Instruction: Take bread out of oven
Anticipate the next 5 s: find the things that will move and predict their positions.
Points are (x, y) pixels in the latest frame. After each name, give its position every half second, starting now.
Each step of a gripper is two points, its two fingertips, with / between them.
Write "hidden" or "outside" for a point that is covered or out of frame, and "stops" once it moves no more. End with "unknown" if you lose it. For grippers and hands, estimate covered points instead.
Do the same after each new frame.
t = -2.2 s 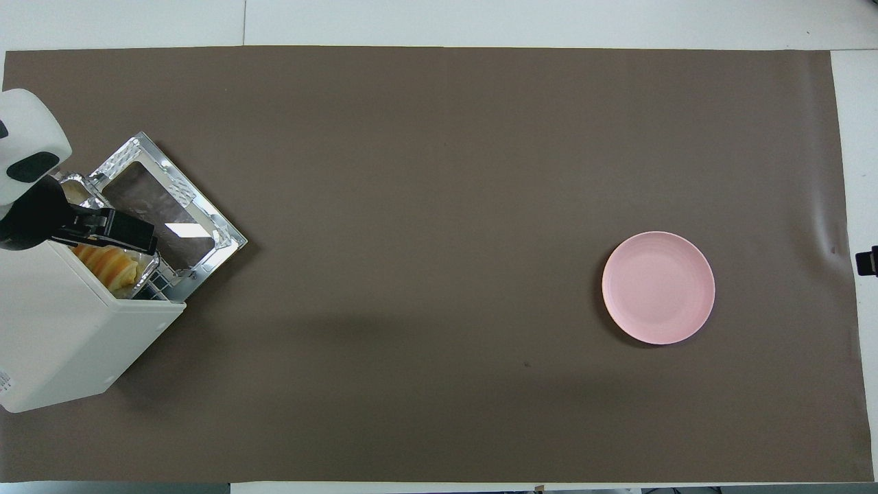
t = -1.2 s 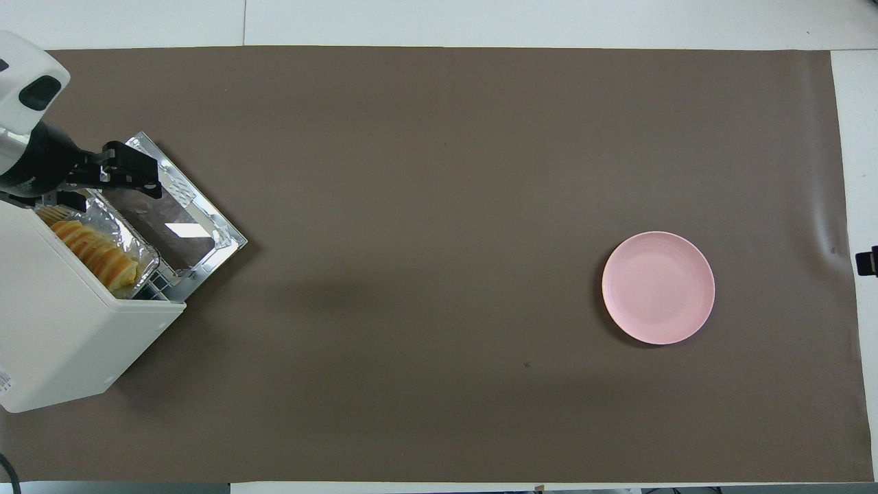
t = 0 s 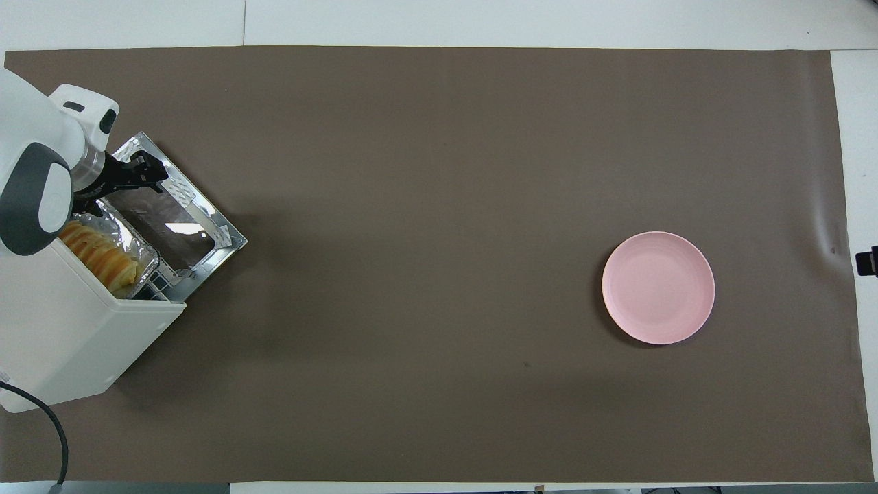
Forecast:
aluminium foil tray: (93, 240) (103, 237) (127, 226) (245, 222) (395, 238) (437, 252) stops
golden bread roll: (96, 255) (106, 250) (131, 233) (247, 222) (389, 236) (430, 250) stops
robot's left gripper: (162, 190)/(107, 212) (157, 206)/(131, 217) (161, 202)/(160, 203) (318, 181)/(317, 181) (464, 248)/(463, 248) (476, 248)/(468, 247) (455, 205)/(404, 211) (189, 168)/(119, 184) (128, 245)/(54, 258) (114, 256)/(39, 265) (122, 256)/(47, 263)
robot's right gripper: outside/(866, 263) outside/(866, 263) outside/(866, 263) outside/(872, 265) outside/(861, 266) outside/(854, 269) outside/(808, 265) (682, 221)/(613, 227) (552, 224)/(495, 230) (510, 217)/(460, 222) (505, 229)/(459, 234)

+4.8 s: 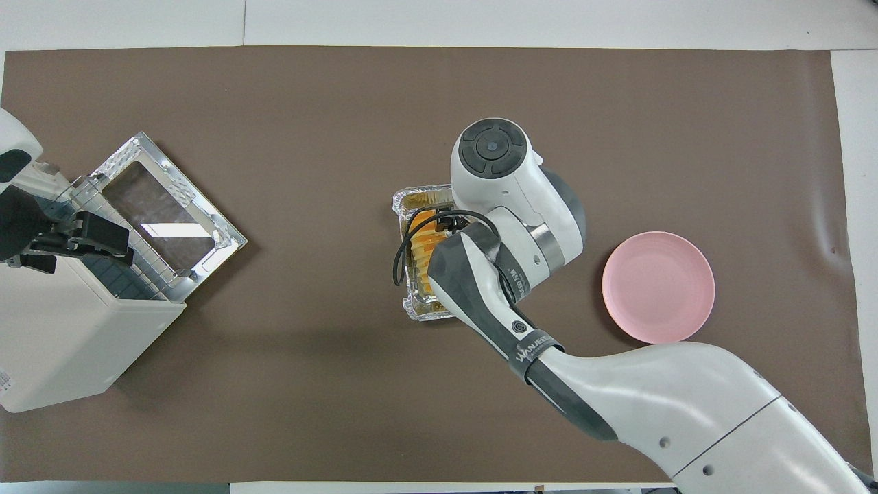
aluminium foil tray: (439, 252) (439, 252) (443, 249) (500, 214) (626, 157) (640, 160) (638, 167) stops
golden bread roll: (432, 251) (432, 251) (437, 249) (492, 216) (614, 161) (628, 166) stops
robot's right gripper: (506, 225)/(458, 230) (495, 232)/(470, 235) (480, 230)/(480, 230) (546, 172)/(545, 172) (674, 134)/(673, 135) (677, 136)/(677, 136) (672, 146)/(663, 148) (707, 134)/(660, 146) (662, 124)/(610, 131) (659, 132)/(609, 141) (659, 141)/(609, 145)

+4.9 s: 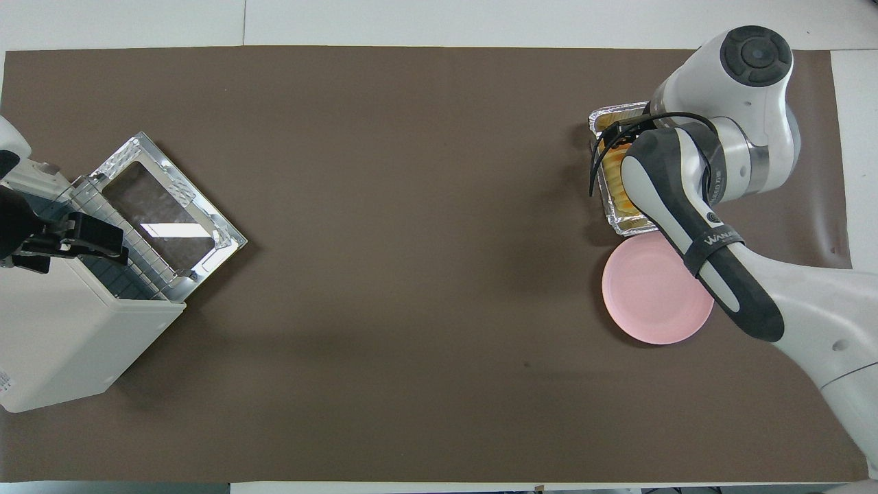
golden bread roll: (624, 172) (624, 172) (628, 173) (640, 176) (670, 221) (660, 265) (656, 285) stops
robot's right gripper: (662, 138)/(612, 143) (651, 151)/(605, 153) (630, 152)/(619, 153) (653, 147)/(648, 147) (672, 198)/(666, 198) (656, 261)/(651, 261) (656, 266)/(651, 266) (669, 268)/(639, 268) (715, 246)/(656, 247) (793, 194)/(721, 207) (871, 218)/(788, 231)

